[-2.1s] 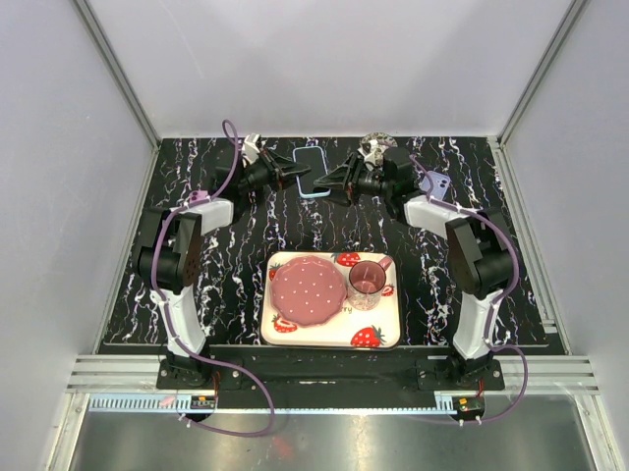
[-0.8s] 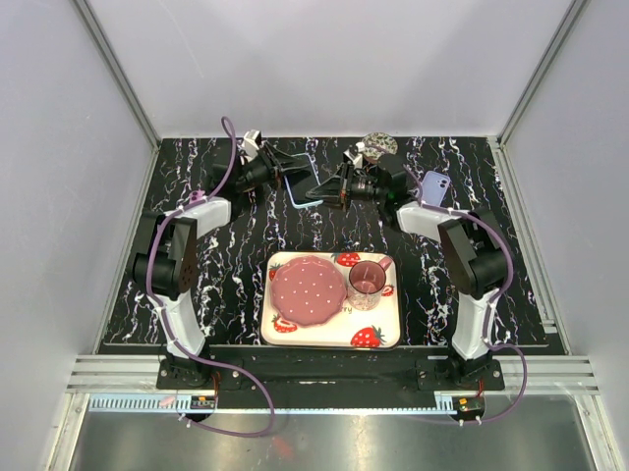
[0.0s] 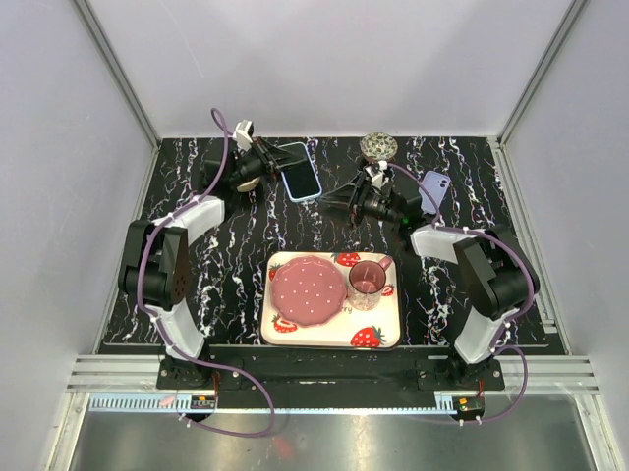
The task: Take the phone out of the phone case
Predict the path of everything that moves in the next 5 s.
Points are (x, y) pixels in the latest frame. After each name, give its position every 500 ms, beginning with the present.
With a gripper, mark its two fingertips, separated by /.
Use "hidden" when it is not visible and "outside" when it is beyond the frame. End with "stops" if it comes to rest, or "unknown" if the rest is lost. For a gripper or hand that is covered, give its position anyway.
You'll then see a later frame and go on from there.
blue phone with black screen: (300, 172) (295, 170) (290, 171) (287, 169) (288, 170) (286, 167) (277, 151) (260, 122) (261, 109) (275, 117) (272, 120)
light blue phone case: (300, 172) (295, 170) (290, 171) (287, 169) (288, 170) (286, 167) (277, 151) (260, 122) (261, 109) (275, 117) (272, 120)
robot's left gripper: (305, 159)/(305, 158) (301, 153)/(301, 151) (296, 159)/(296, 157) (291, 157)/(291, 155) (294, 158)/(294, 156) (291, 154)/(291, 152) (283, 135)/(282, 132) (260, 99)/(258, 97) (252, 81)/(249, 79) (274, 95)/(271, 93) (273, 99)/(271, 98)
robot's right gripper: (318, 199)/(320, 211) (318, 191)/(317, 203) (317, 179)/(315, 190) (310, 174)/(309, 183) (300, 189)/(301, 194) (299, 184)/(299, 184) (295, 164)/(295, 164) (282, 131)/(282, 131) (288, 99)/(288, 99) (308, 126)/(303, 131) (333, 123)/(333, 137)

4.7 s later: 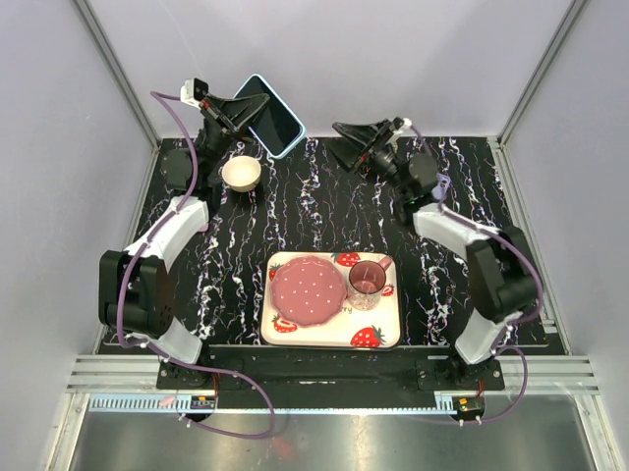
blue phone with black screen: (269, 116) (273, 123) (275, 125) (277, 128) (278, 130) (276, 130) (275, 130) (269, 126) (263, 122) stops
light blue phone case: (269, 116) (273, 123) (275, 125) (277, 128) (278, 130) (276, 130) (275, 130) (269, 126) (263, 122) stops
robot's left gripper: (271, 95)/(268, 94) (275, 102)/(273, 100) (280, 109)/(278, 107) (280, 109)/(278, 108) (280, 109)/(278, 108) (281, 109)/(278, 108) (280, 109)/(278, 108) (276, 107)/(274, 106) (270, 104)/(268, 102) (263, 100)/(261, 98) (264, 104)/(263, 102)
robot's right gripper: (332, 127)/(323, 140) (328, 122)/(338, 133) (315, 144)/(335, 149) (320, 143)/(339, 147) (317, 144)/(335, 147) (312, 147)/(330, 149) (312, 148)/(330, 150) (305, 148)/(328, 151) (299, 144)/(323, 148) (293, 139)/(317, 143) (287, 146)/(310, 151)

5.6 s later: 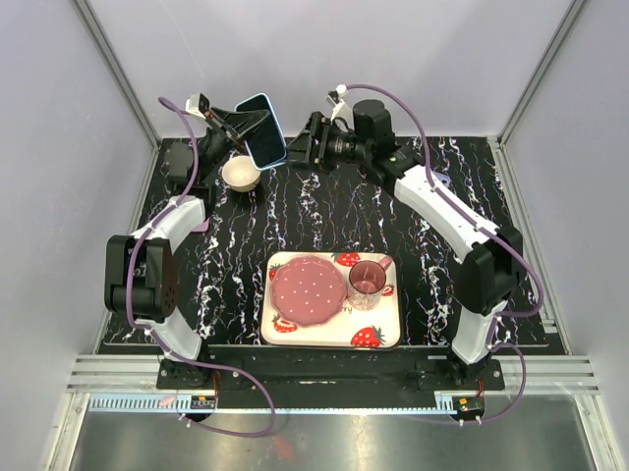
blue phone with black screen: (261, 131) (268, 140) (292, 161) (307, 170) (315, 174) (331, 178) (368, 198) (347, 216) (342, 213) (339, 210) (337, 207)
light blue phone case: (261, 132) (268, 142) (292, 162) (307, 171) (316, 176) (332, 180) (369, 199) (349, 217) (344, 213) (341, 210) (338, 207)
robot's left gripper: (271, 113)/(270, 111) (277, 123)/(275, 120) (305, 151)/(304, 148) (315, 168)/(304, 144) (321, 174)/(312, 153) (324, 178)/(315, 154) (300, 187)/(309, 168) (297, 195)/(310, 176) stops
robot's right gripper: (276, 160)/(290, 167) (279, 166)/(279, 166) (306, 186)/(306, 186) (318, 190)/(318, 190) (333, 190)/(333, 190) (339, 193)/(339, 193) (382, 207)/(382, 207) (356, 227)/(356, 227) (350, 224)/(352, 224) (346, 222)/(348, 222) (341, 219)/(343, 219)

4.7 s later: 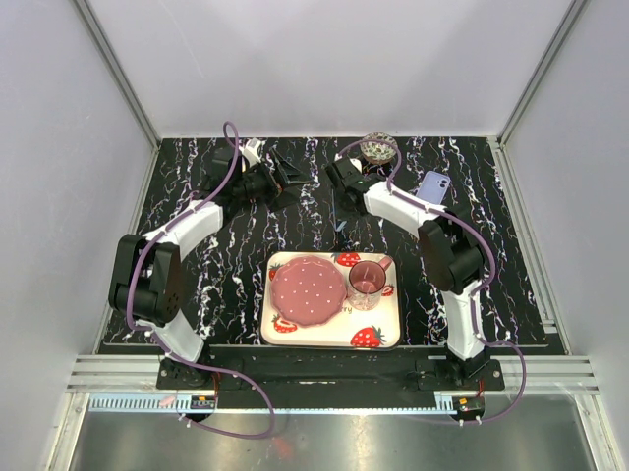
blue phone with black screen: (338, 208) (336, 206) (334, 204) (331, 202) (329, 201) (327, 202) (325, 204) (325, 206) (320, 209) (310, 213) (300, 215)
light blue phone case: (340, 208) (337, 206) (335, 204) (332, 202) (330, 201) (329, 202) (327, 205) (327, 207) (326, 209) (325, 214) (325, 219)
robot's left gripper: (299, 198)/(311, 179) (299, 197)/(311, 178) (299, 197)/(311, 178) (297, 203)/(311, 186) (302, 218)/(320, 207) (308, 213)/(325, 202) (310, 214)/(327, 206) (313, 212)/(328, 206) (315, 210)/(325, 207) (311, 218)/(317, 216) (309, 224)/(310, 224)
robot's right gripper: (344, 222)/(346, 221) (337, 218)/(339, 218) (334, 218)/(337, 218) (334, 218)/(336, 218) (332, 220)/(334, 220) (330, 222)/(332, 222) (329, 225)/(331, 225) (329, 225)/(332, 225) (329, 226)/(331, 226) (325, 230)/(327, 230) (326, 236)/(328, 236)

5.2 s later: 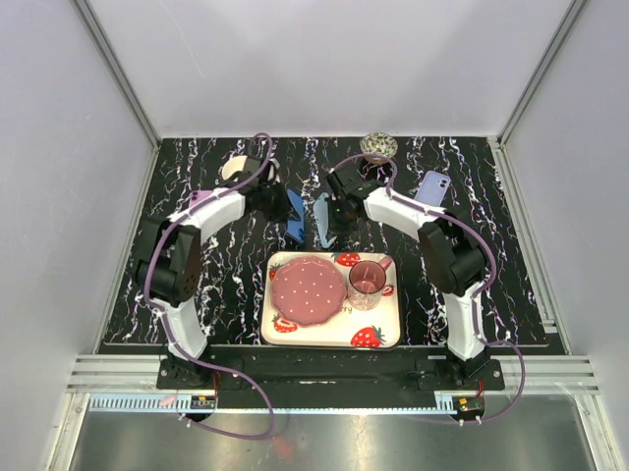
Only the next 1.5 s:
blue phone with black screen: (295, 217) (260, 220) (248, 229) (251, 237)
light blue phone case: (324, 221) (346, 199) (350, 203) (351, 203)
robot's left gripper: (298, 219)/(299, 219) (266, 225)/(266, 224) (250, 232)/(251, 231) (228, 242)/(252, 226)
robot's right gripper: (331, 237)/(333, 237) (347, 214)/(349, 215) (356, 219)/(383, 227) (377, 227)/(406, 235)

